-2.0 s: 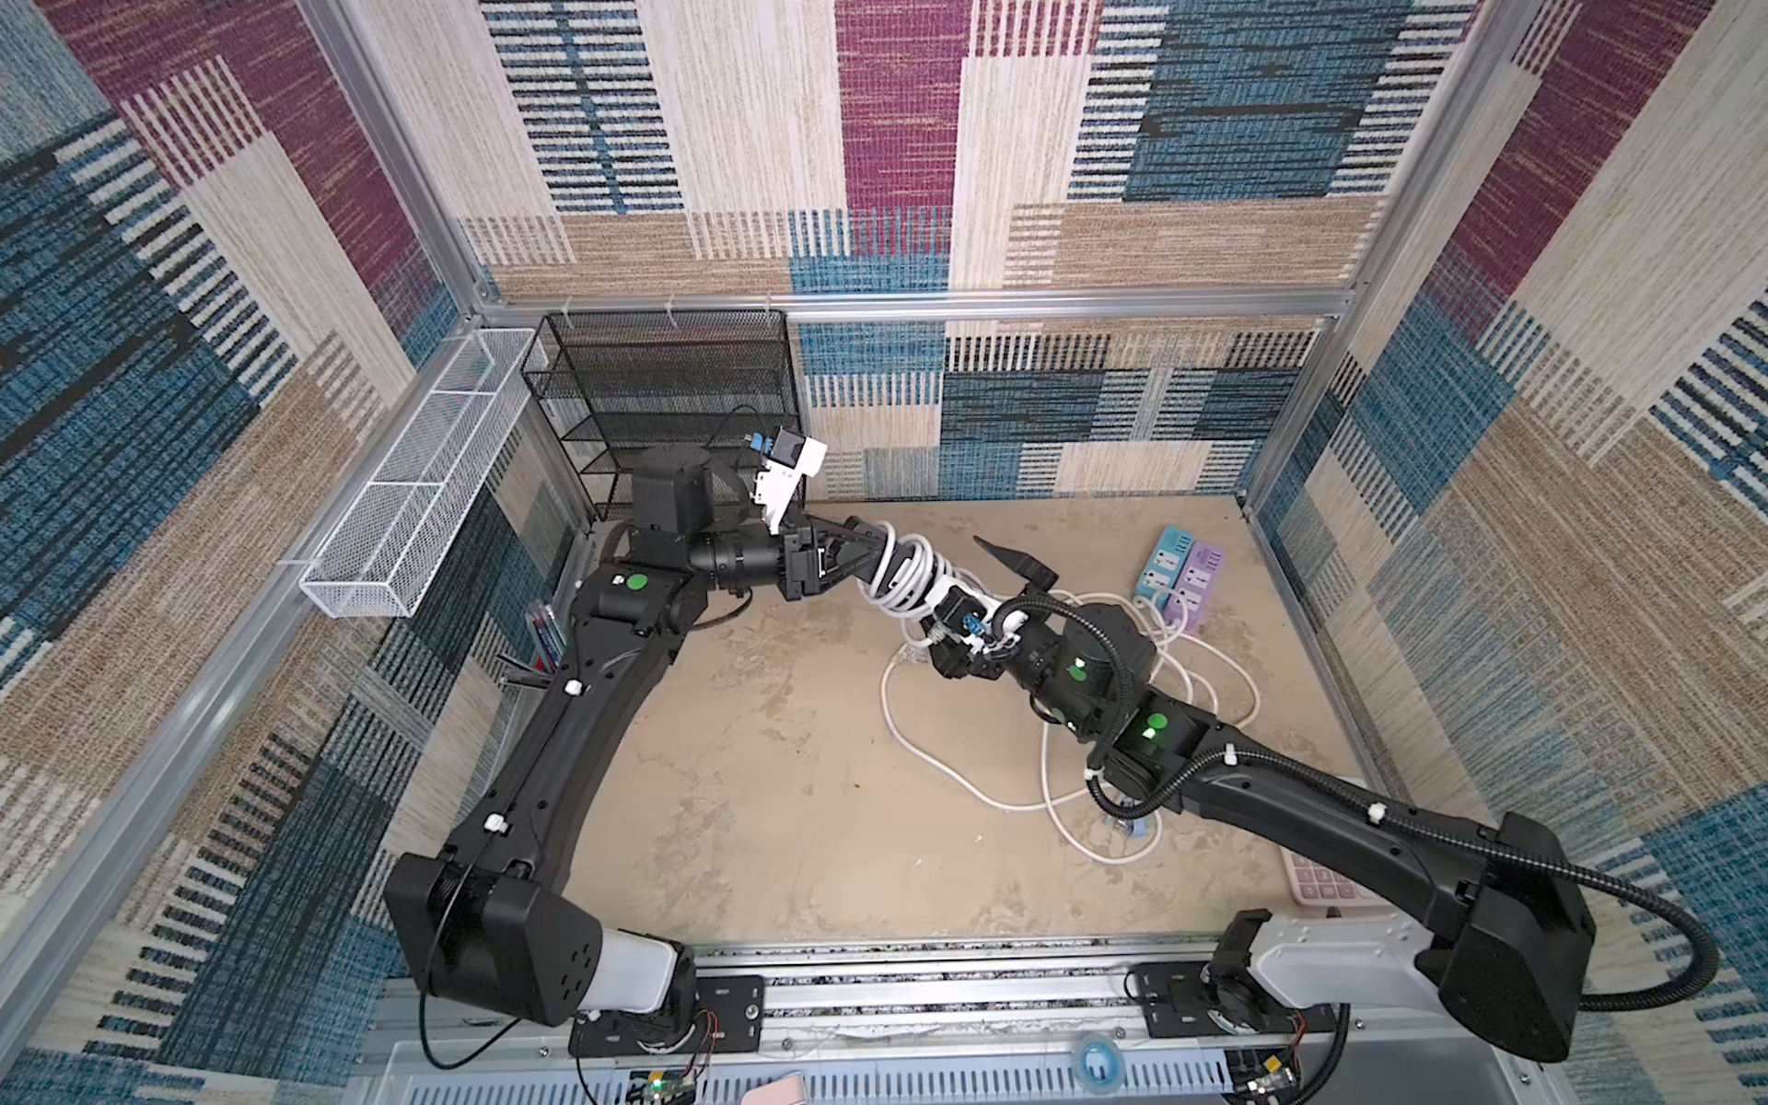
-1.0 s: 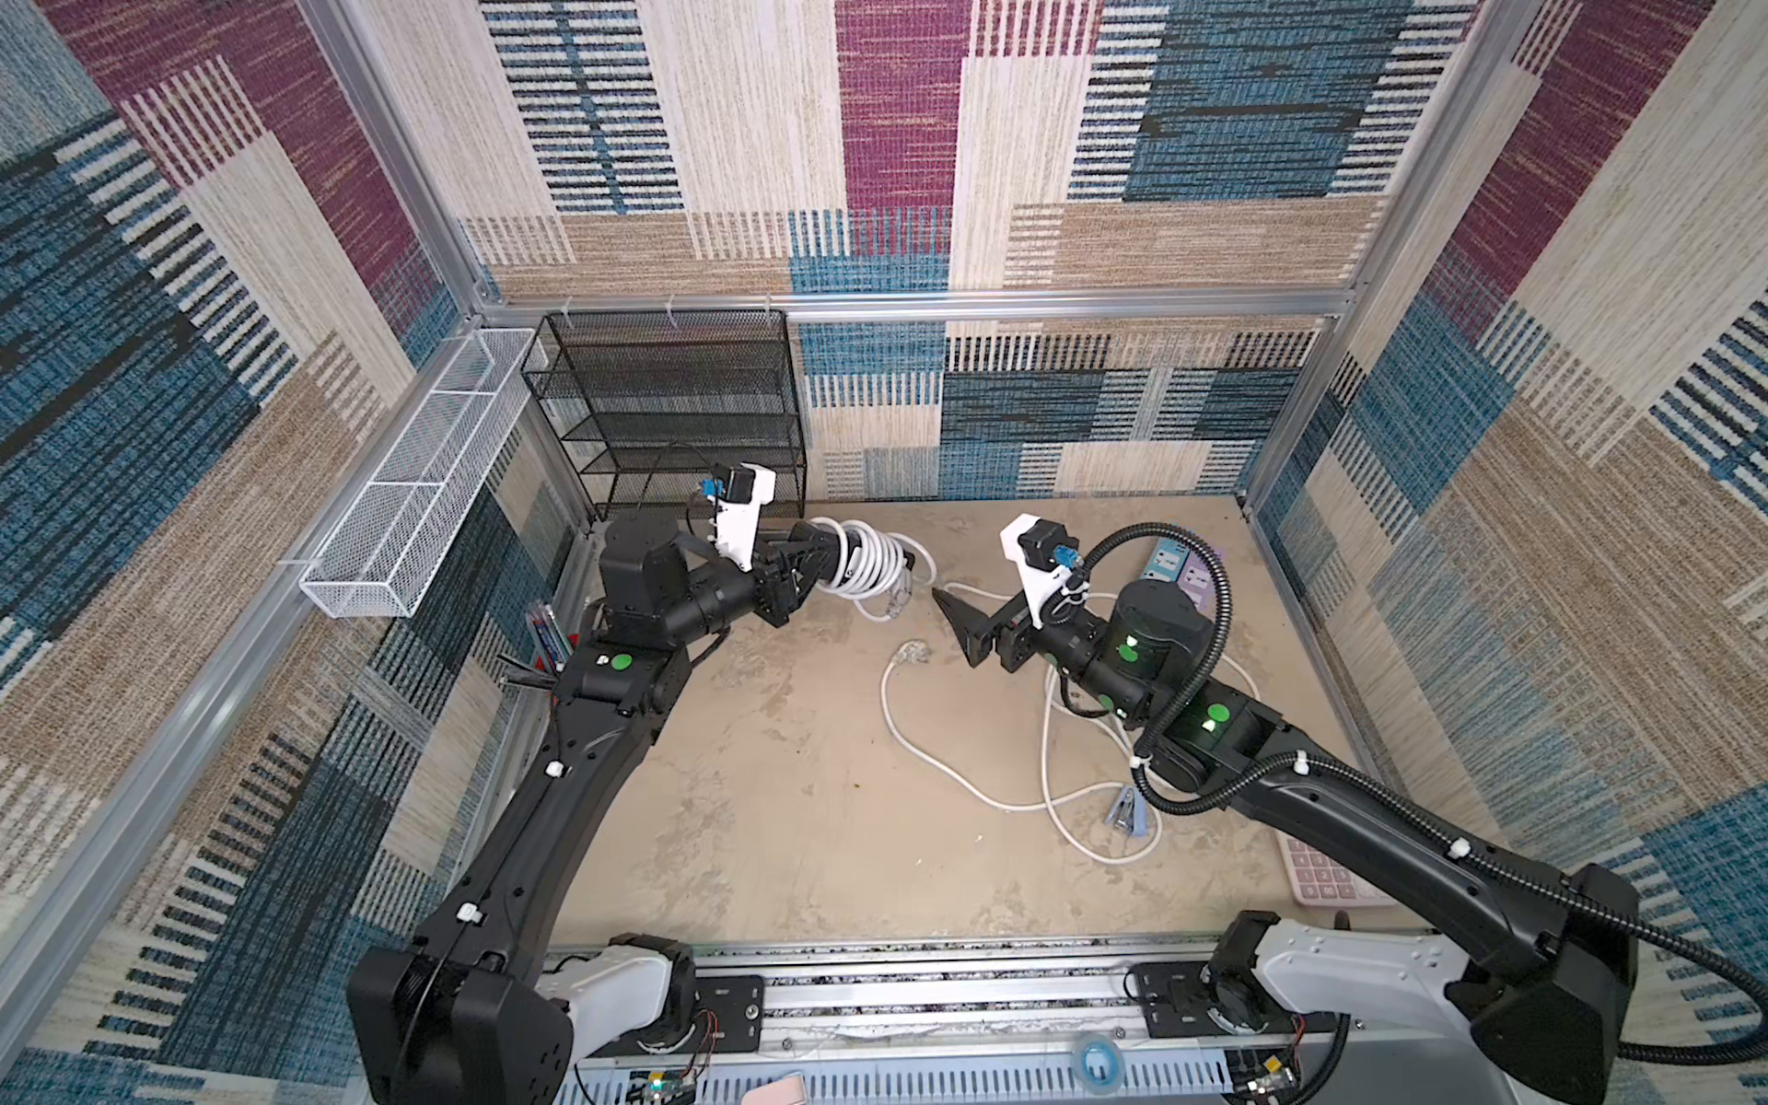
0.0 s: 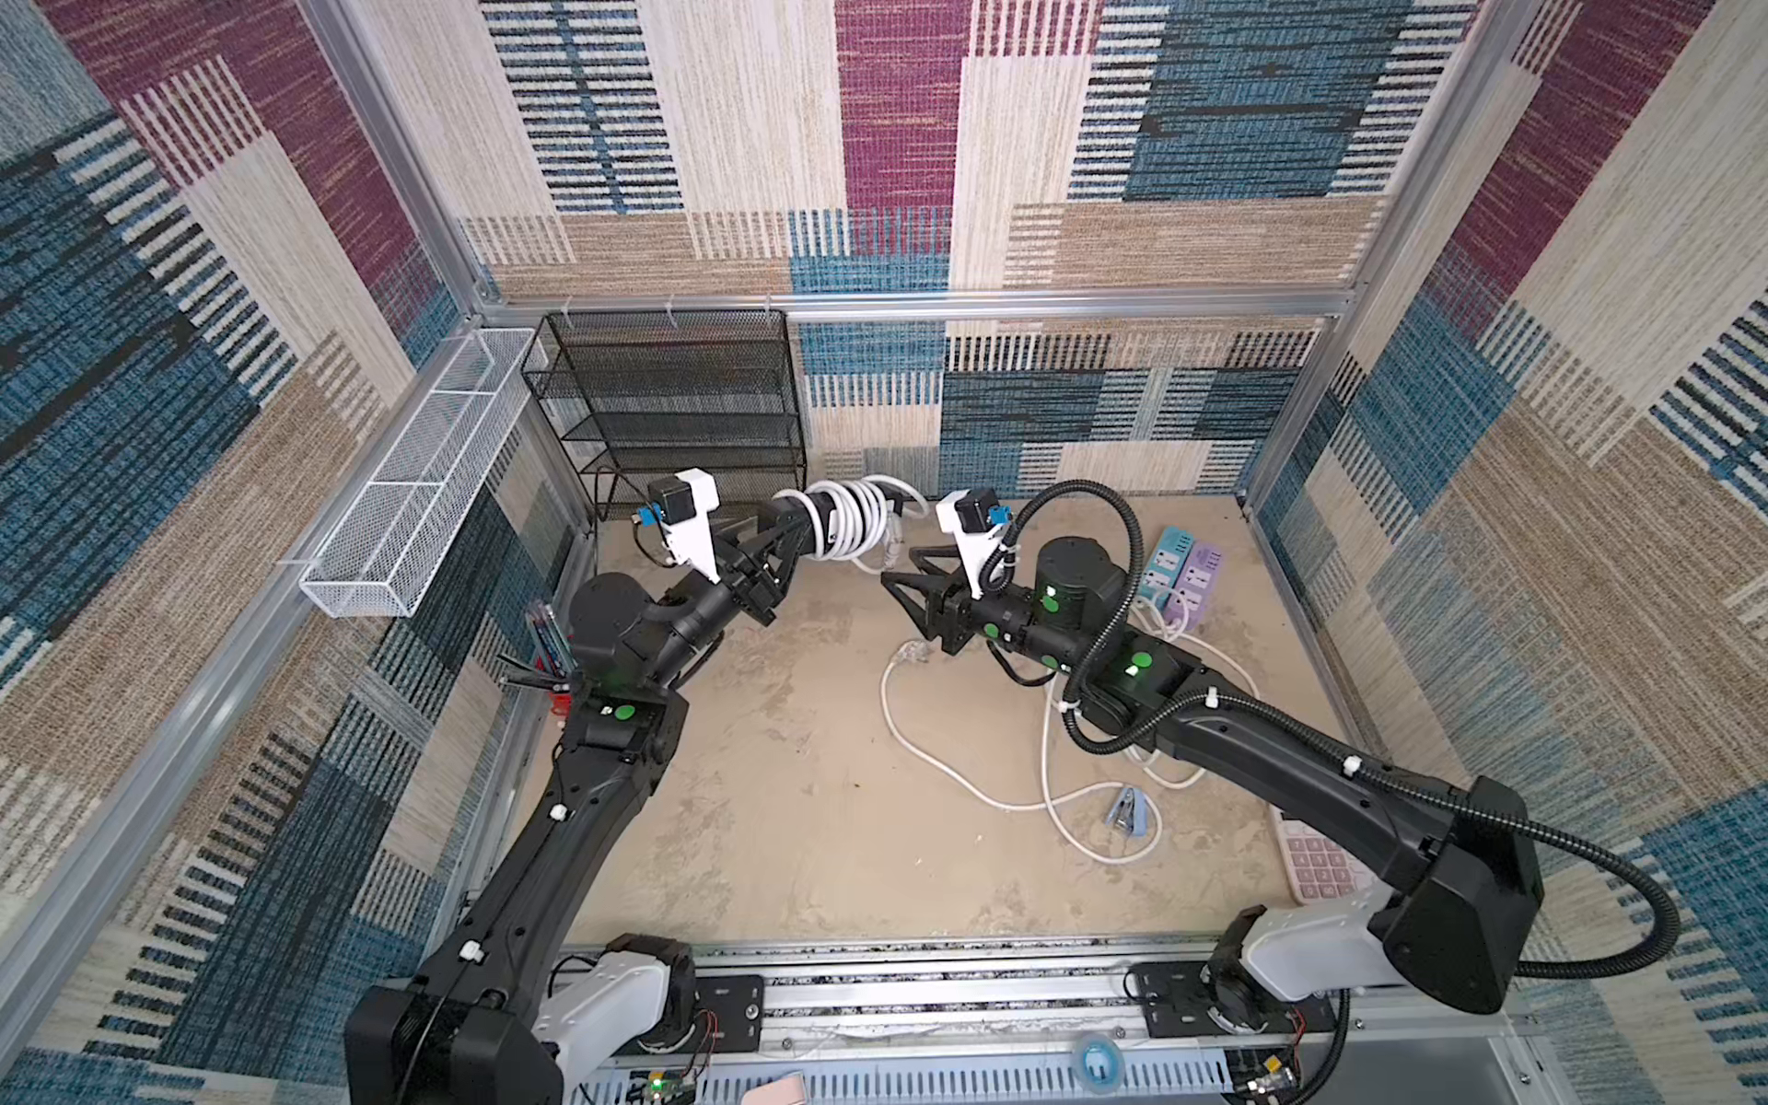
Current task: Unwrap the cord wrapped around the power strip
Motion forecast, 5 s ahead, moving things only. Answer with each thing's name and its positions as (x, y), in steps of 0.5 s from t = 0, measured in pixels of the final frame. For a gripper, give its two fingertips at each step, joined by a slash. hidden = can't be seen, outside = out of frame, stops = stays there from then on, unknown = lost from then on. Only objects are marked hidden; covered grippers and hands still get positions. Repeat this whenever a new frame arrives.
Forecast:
black power strip: (826, 522) (824, 516) (825, 510) (819, 499) (828, 493) (839, 483) (851, 481) (856, 483) (843, 483) (867, 500) (856, 500)
white power strip cord: (848, 519) (848, 511) (852, 504) (845, 492) (853, 485) (864, 473) (876, 470) (881, 472) (867, 470) (892, 486) (881, 486)
robot's left gripper: (787, 509)/(806, 518) (791, 505)/(808, 516) (795, 501)/(812, 512) (784, 490)/(802, 500) (794, 496)/(811, 507) (802, 487)/(819, 498) (817, 488)/(834, 499) (828, 499)/(846, 511) (816, 498)/(835, 509) (825, 511)/(842, 523) (821, 512)/(839, 524)
robot's right gripper: (883, 577)/(910, 554) (885, 550)/(903, 537) (905, 534)/(914, 528) (877, 525)/(887, 518) (910, 515)/(919, 508) (903, 492)/(912, 486) (913, 474)/(923, 467) (935, 478)/(944, 471) (906, 485)/(916, 478) (945, 493)/(954, 485) (918, 503)/(929, 495)

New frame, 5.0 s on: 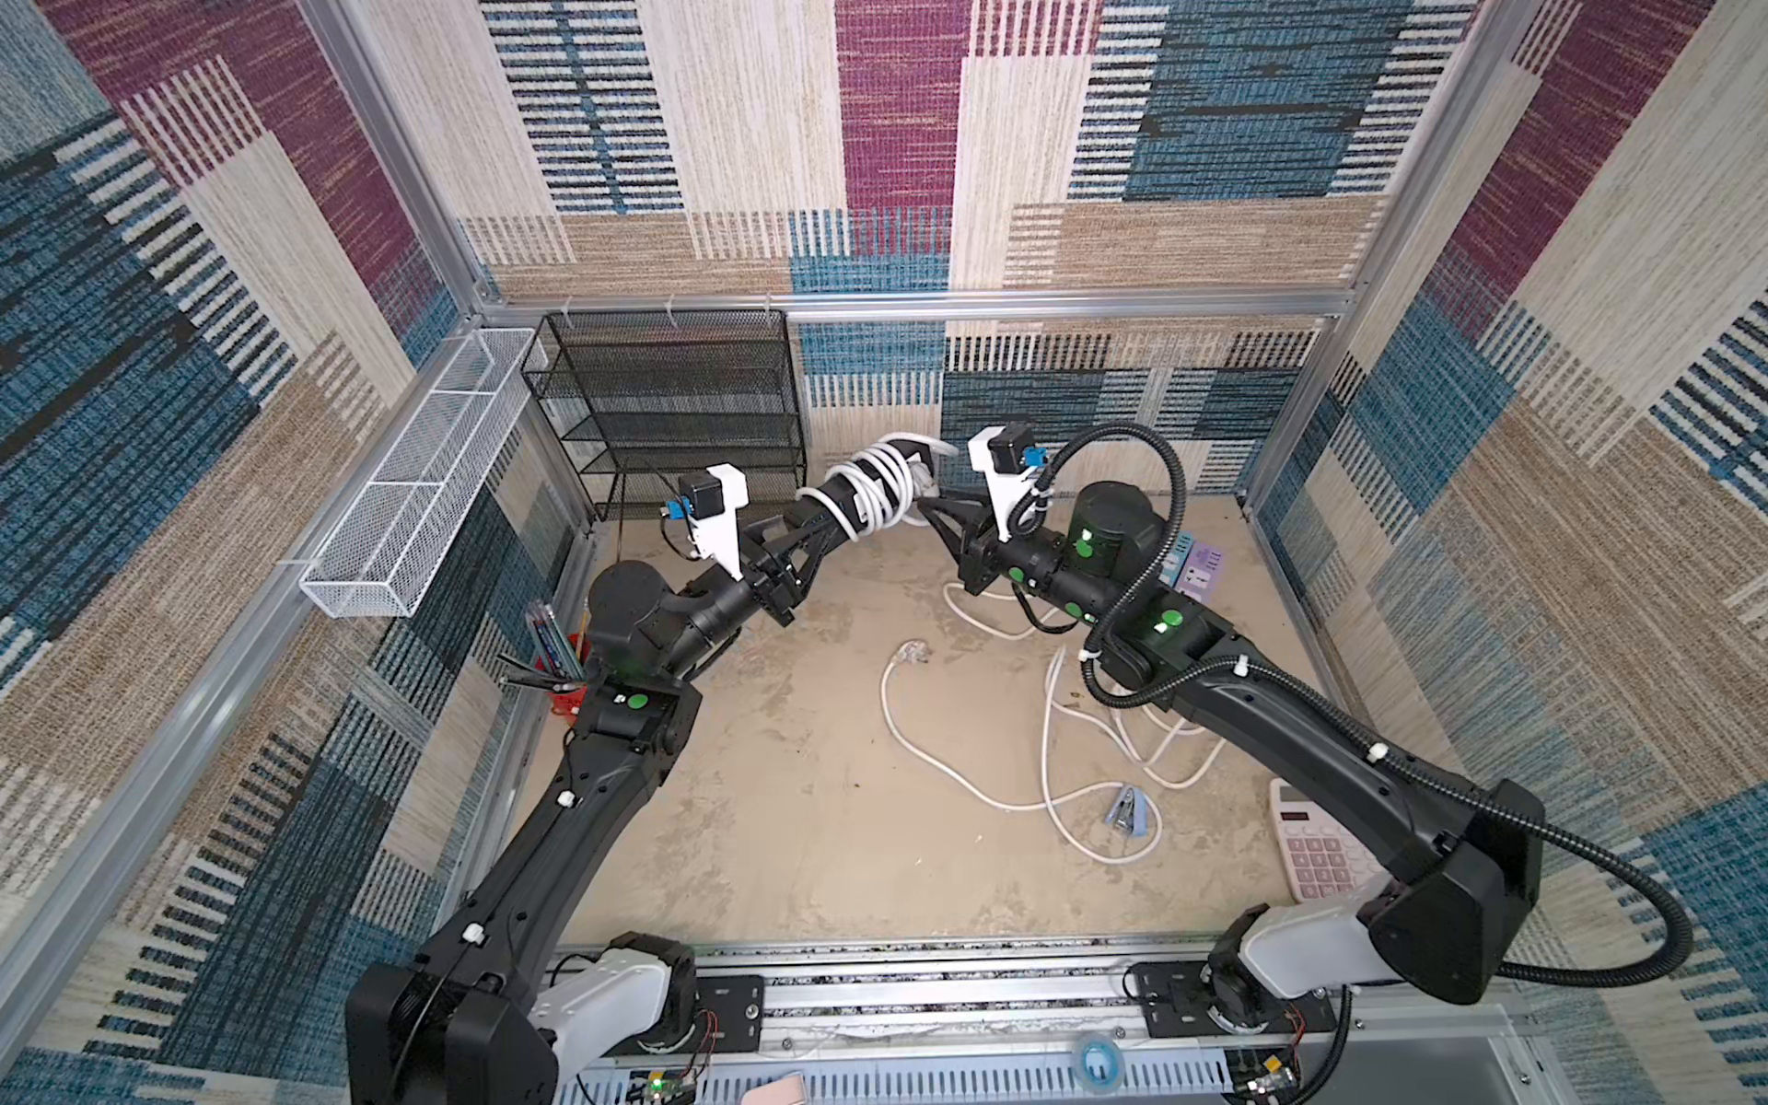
black power strip: (856, 500) (863, 505) (865, 512) (846, 503) (851, 502) (854, 499) (860, 492) (876, 498) (883, 505) (888, 512) (894, 518)
white power strip cord: (881, 486) (888, 493) (892, 500) (869, 490) (879, 493) (882, 499) (888, 484) (907, 492) (917, 500) (923, 508) (931, 511)
robot's right gripper: (918, 503)/(928, 495) (929, 500)/(941, 493) (952, 517)/(961, 508) (894, 510)/(905, 502) (957, 557)/(967, 548) (900, 637)/(923, 597) (976, 618)/(1019, 560) (965, 584)/(993, 525) (944, 558)/(955, 503) (933, 545)/(937, 503) (933, 518)/(933, 514)

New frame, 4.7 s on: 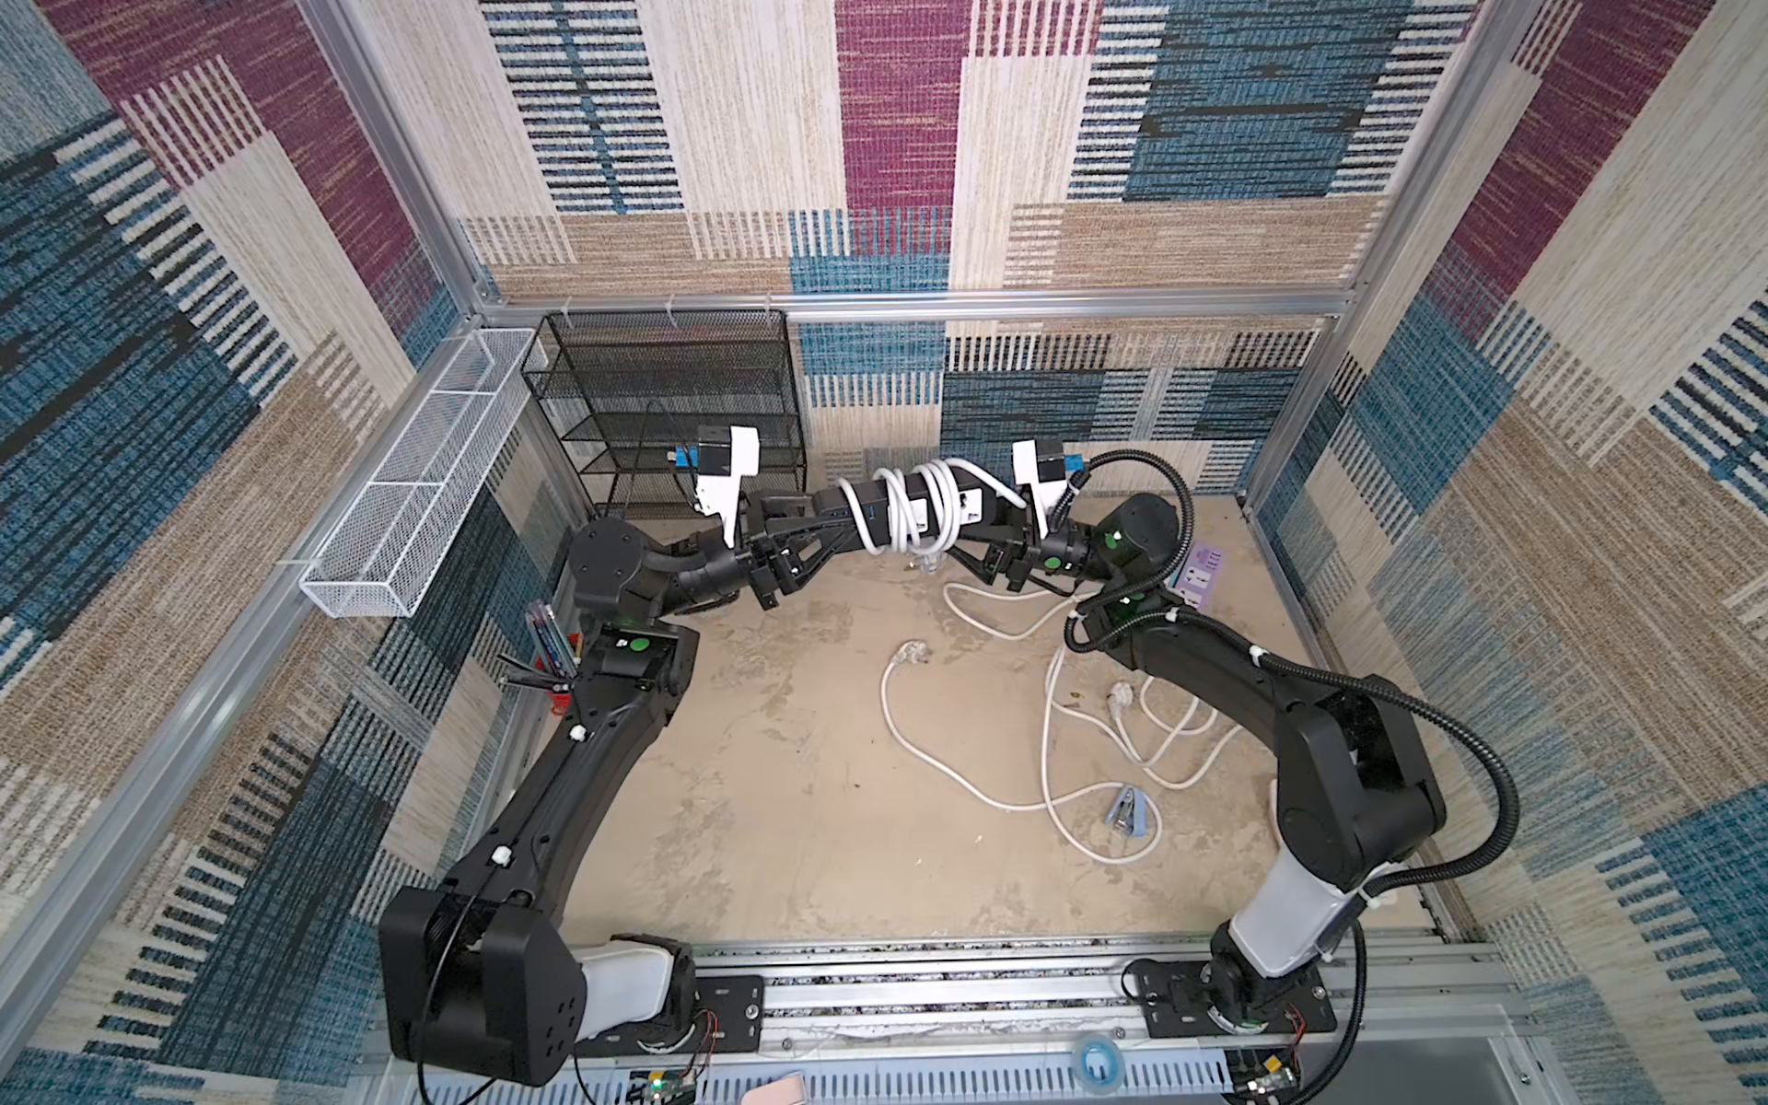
black power strip: (889, 514) (896, 521) (895, 524) (883, 521) (877, 507) (908, 528) (924, 546) (873, 520) (824, 498) (810, 499) (805, 498)
white power strip cord: (925, 511) (934, 511) (938, 514) (936, 521) (916, 523) (939, 525) (962, 519) (936, 508) (909, 514) (903, 531) (899, 541)
robot's left gripper: (850, 502)/(856, 520) (852, 508)/(857, 526) (857, 517)/(864, 533) (845, 514)/(856, 528) (837, 500)/(849, 515) (866, 512)/(873, 529) (891, 536)/(897, 551) (842, 520)/(856, 532) (757, 493)/(777, 503) (761, 499)/(780, 508) (769, 504)/(788, 515)
robot's right gripper: (932, 532)/(935, 500) (940, 507)/(941, 503) (992, 429)/(994, 424) (1057, 517)/(1061, 511) (982, 610)/(984, 606) (957, 551)/(960, 548) (1011, 392)/(1014, 388) (1100, 446)/(1105, 442) (1080, 594)/(1084, 592) (1096, 673)/(1101, 673) (1082, 683)/(1088, 683)

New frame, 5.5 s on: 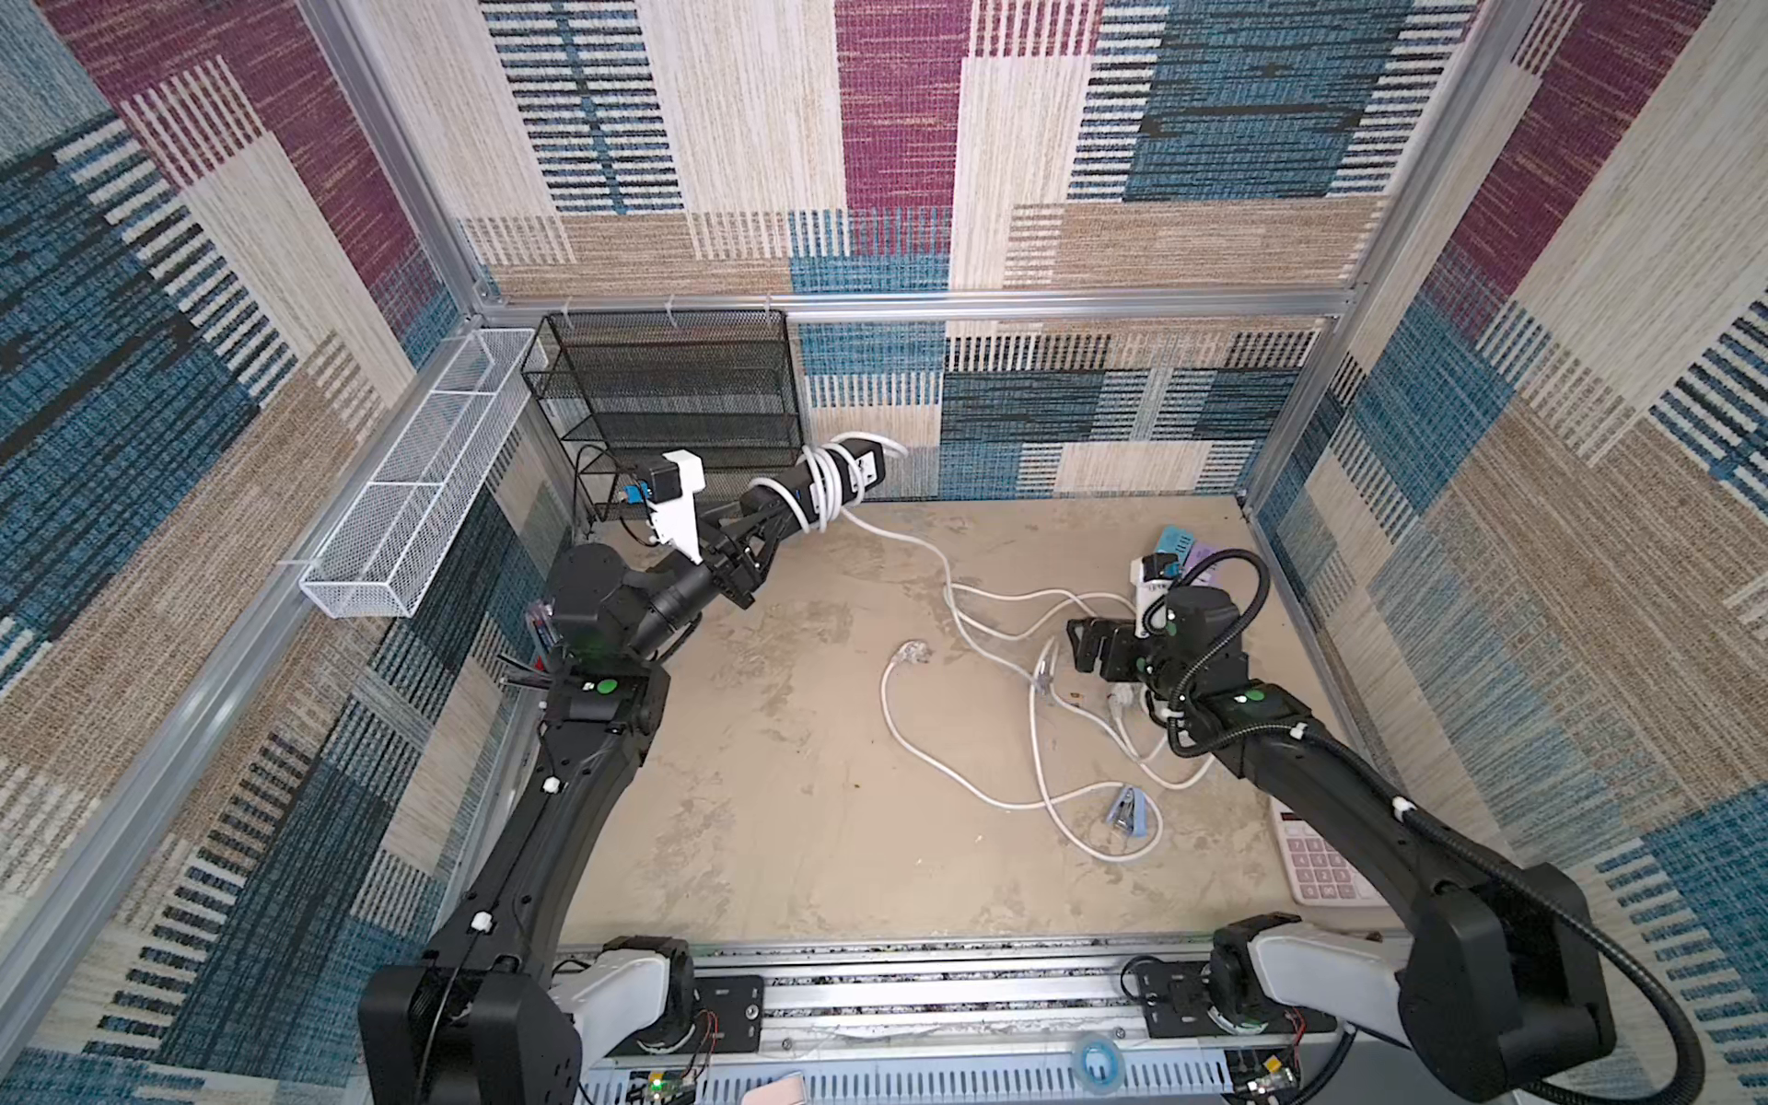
black power strip: (807, 494) (819, 493) (827, 492) (829, 493) (830, 493) (824, 488) (817, 483) (843, 482) (901, 514) (917, 547) (858, 525)
white power strip cord: (895, 544) (904, 541) (909, 539) (909, 540) (910, 541) (917, 539) (923, 537) (942, 541) (976, 546) (997, 536) (985, 524)
robot's left gripper: (770, 496)/(788, 506) (783, 490)/(799, 501) (792, 488)/(806, 500) (793, 489)/(807, 501) (794, 490)/(808, 502) (826, 503)/(838, 513) (794, 495)/(811, 502) (795, 468)/(809, 477) (874, 507)/(883, 520) (898, 543)/(909, 550) (825, 520)/(842, 526)
robot's right gripper: (1069, 626)/(1133, 628) (1015, 582)/(1055, 542) (915, 571)/(930, 506) (881, 569)/(887, 535) (889, 547)/(890, 543) (954, 410)/(957, 406) (1005, 516)/(1008, 512) (984, 614)/(986, 611) (951, 513)/(954, 511) (1013, 426)/(1016, 424) (1070, 476)/(1074, 475)

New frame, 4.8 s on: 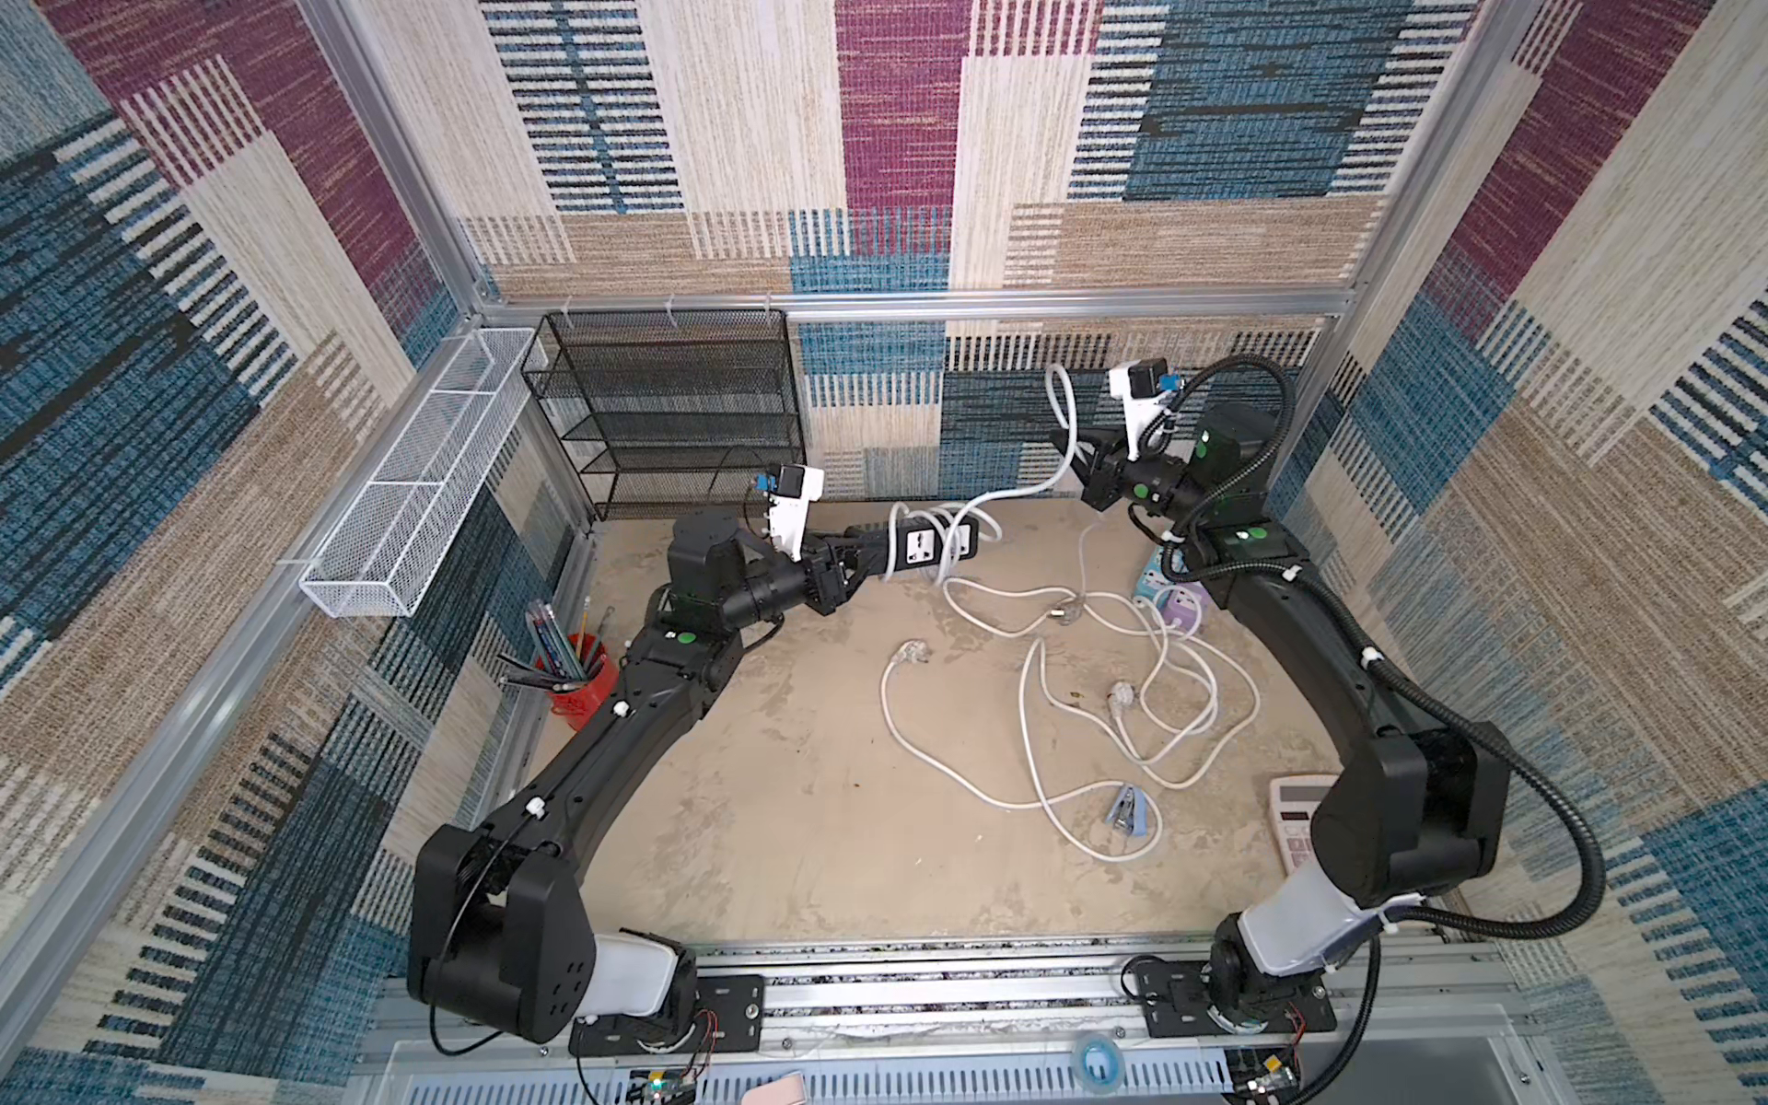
black power strip: (903, 547) (790, 492) (762, 485) (768, 488) (795, 489) (826, 489) stops
white power strip cord: (1008, 528) (950, 519) (930, 552) (932, 560) (940, 574) (947, 591) (950, 594) (950, 595) (950, 596) (954, 603) (960, 614)
robot's left gripper: (871, 539)/(886, 545) (755, 499)/(778, 505) (720, 493)/(745, 497) (732, 493)/(755, 497) (760, 489)/(779, 496) (791, 488)/(807, 498) (802, 491)/(816, 501) (800, 489)/(813, 499) (790, 485)/(804, 495) (825, 499)/(836, 508) (814, 500)/(828, 508)
robot's right gripper: (1053, 434)/(1056, 432) (1082, 540)/(1085, 539) (1075, 655)/(1079, 655) (1071, 683)/(1074, 684) (1053, 635)/(1104, 629) (1002, 563)/(1039, 524) (923, 569)/(940, 513) (885, 557)/(895, 515) (895, 542)/(897, 538) (945, 447)/(947, 443) (1004, 461)/(1007, 457)

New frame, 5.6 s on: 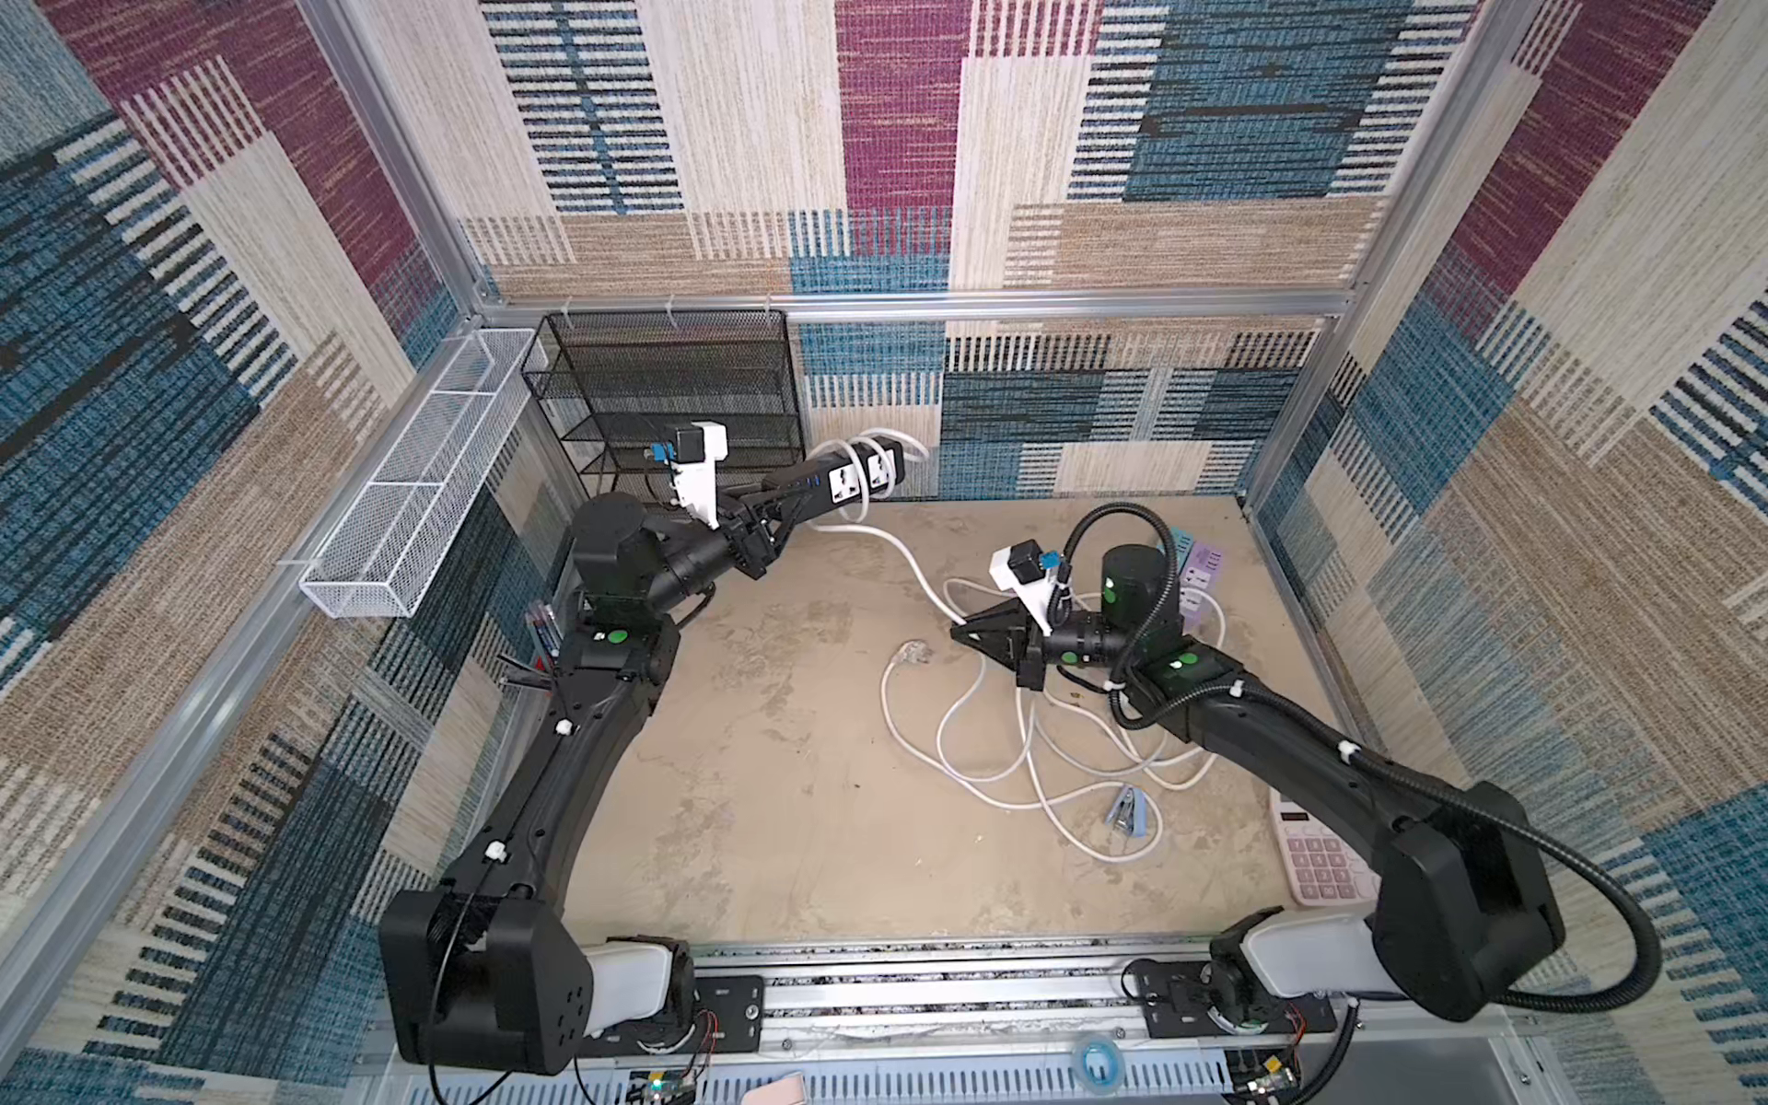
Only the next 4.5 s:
black power strip: (829, 486) (843, 492) (877, 517) (873, 522) (813, 496) (779, 481) (760, 473) (753, 467) stops
white power strip cord: (967, 627) (965, 617) (987, 590) (1012, 552) (1002, 562) (996, 581) (991, 598) (988, 609) stops
robot's left gripper: (794, 484)/(809, 490) (812, 486)/(826, 494) (854, 514)/(866, 523) (847, 518)/(861, 525) (782, 498)/(798, 503) (744, 486)/(760, 490) (730, 484)/(747, 487) (679, 474)/(697, 476) (662, 475)/(679, 476) (682, 468)/(698, 470)
robot's right gripper: (953, 630)/(955, 626) (912, 605)/(914, 602) (950, 488)/(952, 486) (1026, 415)/(1029, 411) (1060, 505)/(1063, 502) (1062, 607)/(1065, 606) (1060, 642)/(1064, 641) (1061, 646)/(1065, 646) (1065, 653)/(1069, 653) (1040, 622)/(1088, 612)

